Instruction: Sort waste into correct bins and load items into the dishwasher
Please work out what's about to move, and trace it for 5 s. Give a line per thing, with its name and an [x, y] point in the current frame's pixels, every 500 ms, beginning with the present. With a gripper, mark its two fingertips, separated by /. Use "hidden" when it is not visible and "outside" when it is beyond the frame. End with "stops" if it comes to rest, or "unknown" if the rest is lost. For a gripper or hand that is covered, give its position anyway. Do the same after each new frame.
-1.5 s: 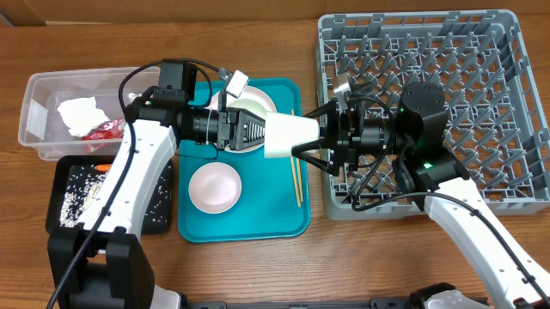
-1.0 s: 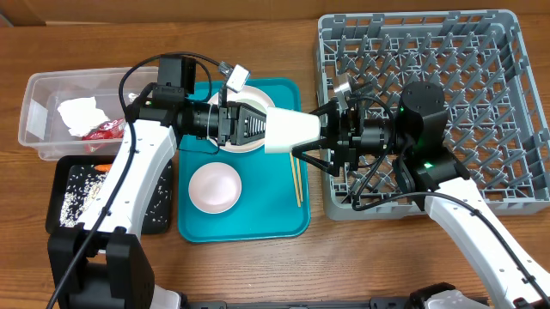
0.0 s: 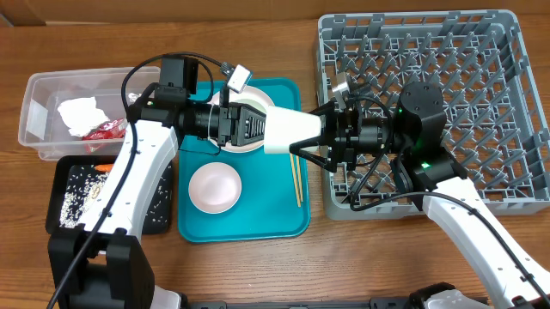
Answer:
white cup: [292, 130] [300, 125] [308, 119] [325, 107] [377, 79] [431, 58] [425, 73] [416, 89] [411, 100] [407, 112] [406, 122]
robot's left gripper: [284, 128]/[284, 128] [284, 127]/[284, 128] [269, 118]/[268, 119] [263, 116]/[264, 117] [259, 123]/[262, 123] [252, 131]/[257, 130] [245, 134]/[255, 132] [244, 135]/[255, 133] [244, 135]/[255, 134] [238, 141]/[252, 138] [237, 141]/[252, 139]
robot's right gripper: [292, 148]/[292, 125] [290, 150]/[290, 126] [295, 146]/[296, 124] [322, 120]/[328, 105] [379, 92]/[400, 93] [415, 71]/[443, 74] [415, 80]/[443, 86] [407, 91]/[433, 97] [399, 98]/[426, 102] [397, 111]/[424, 116] [397, 122]/[425, 127]

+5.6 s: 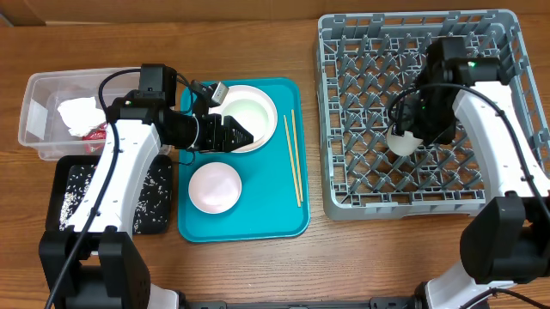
robot's left gripper: [237, 141]/[252, 139] [237, 141]/[252, 139] [236, 141]/[252, 139] [236, 141]/[253, 137] [189, 145]/[224, 136] [157, 157]/[201, 147] [173, 186]/[202, 179] [178, 188]/[205, 181] [181, 192]/[206, 186] [186, 193]/[205, 188] [192, 196]/[201, 193]
robot's right gripper: [394, 133]/[421, 137] [394, 127]/[420, 131] [392, 135]/[418, 139] [386, 134]/[426, 140] [383, 109]/[425, 118] [377, 107]/[417, 117] stops

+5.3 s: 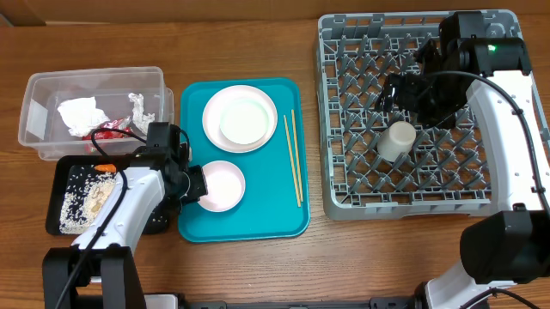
pink bowl: [219, 185] [230, 171] [241, 156] [247, 150] [249, 151] [249, 151] [254, 147] [259, 144] [256, 144] [279, 101] [309, 45]
robot's left gripper: [196, 195]/[197, 195] [192, 178]/[192, 178] [212, 154]/[212, 154] [220, 154]/[220, 154] [224, 155]/[224, 155] [225, 155]/[225, 155] [229, 150]/[230, 150] [232, 146]/[234, 146] [218, 143]/[249, 138] [222, 122]/[259, 117] [224, 119]/[263, 114]
robot's right gripper: [376, 109]/[417, 119] [371, 103]/[409, 114] [346, 116]/[381, 124] [296, 140]/[329, 133] [263, 148]/[296, 134] [267, 143]/[287, 135] [272, 143]/[284, 138] [285, 139]/[285, 139] [279, 138]/[279, 138] [306, 98]/[306, 98] [340, 40]/[340, 40]

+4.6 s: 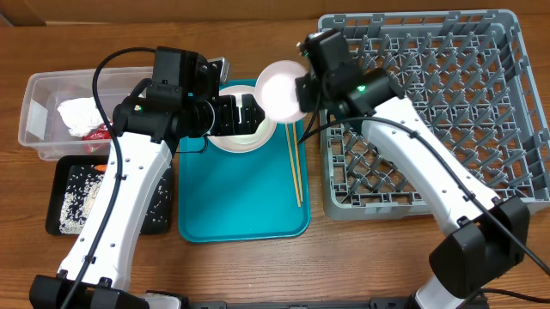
pink bowl: [284, 91] [315, 33] [374, 23] [398, 21] [396, 27] [392, 30] [394, 36] [384, 41] [373, 46] [361, 64] [357, 66]
robot's right gripper: [311, 86]/[312, 86] [348, 31]/[349, 31] [393, 10]/[393, 10] [418, 19]/[418, 19] [412, 31]/[412, 31] [408, 31]/[408, 31] [408, 33]/[408, 33] [398, 37]/[398, 37] [383, 43]/[391, 38] [357, 52]/[384, 33] [342, 56]/[368, 36]

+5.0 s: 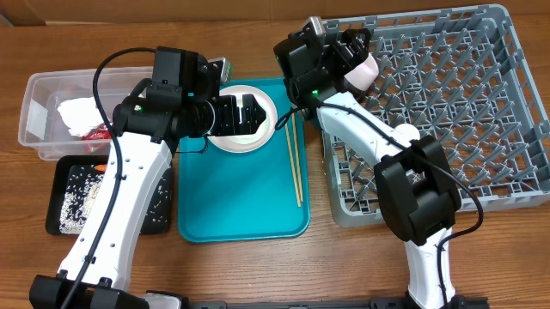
robot's right gripper: [342, 56]/[368, 36] [343, 46]/[374, 28] [358, 58]/[400, 55] [319, 106]/[352, 104] [323, 126]/[349, 123] [323, 135]/[343, 133] [330, 133]/[333, 133] [329, 129]/[330, 128] [322, 123]/[332, 122] [309, 114]/[339, 111] [315, 120]/[350, 116]

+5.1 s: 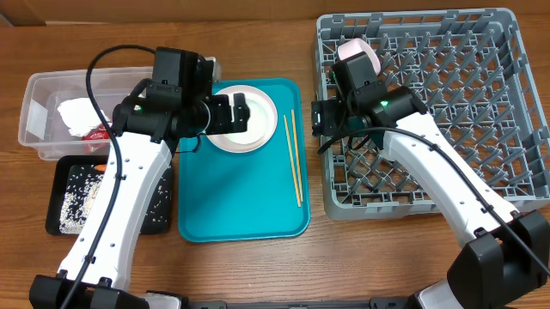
pale green-white bowl: [244, 120] [244, 120] [245, 120] [247, 120] [248, 120] [266, 113] [286, 119] [295, 124] [298, 122] [298, 118] [300, 114]
robot's left gripper: [205, 118]/[247, 112] [193, 120]/[235, 114] [205, 126]/[239, 121] [220, 127]/[232, 125] [224, 121]/[225, 121] [235, 105]/[235, 105] [262, 119]/[262, 119] [274, 123]/[274, 123] [275, 123]/[275, 123] [274, 119]/[285, 118] [261, 100]/[286, 95]
robot's right gripper: [315, 121]/[351, 117] [314, 121]/[352, 117] [314, 122]/[352, 118] [314, 122]/[353, 118] [312, 121]/[353, 117] [299, 124]/[337, 120] [295, 125]/[333, 121] [306, 124]/[326, 122] [325, 119]/[325, 119] [322, 115]/[322, 115] [329, 108]/[329, 108]

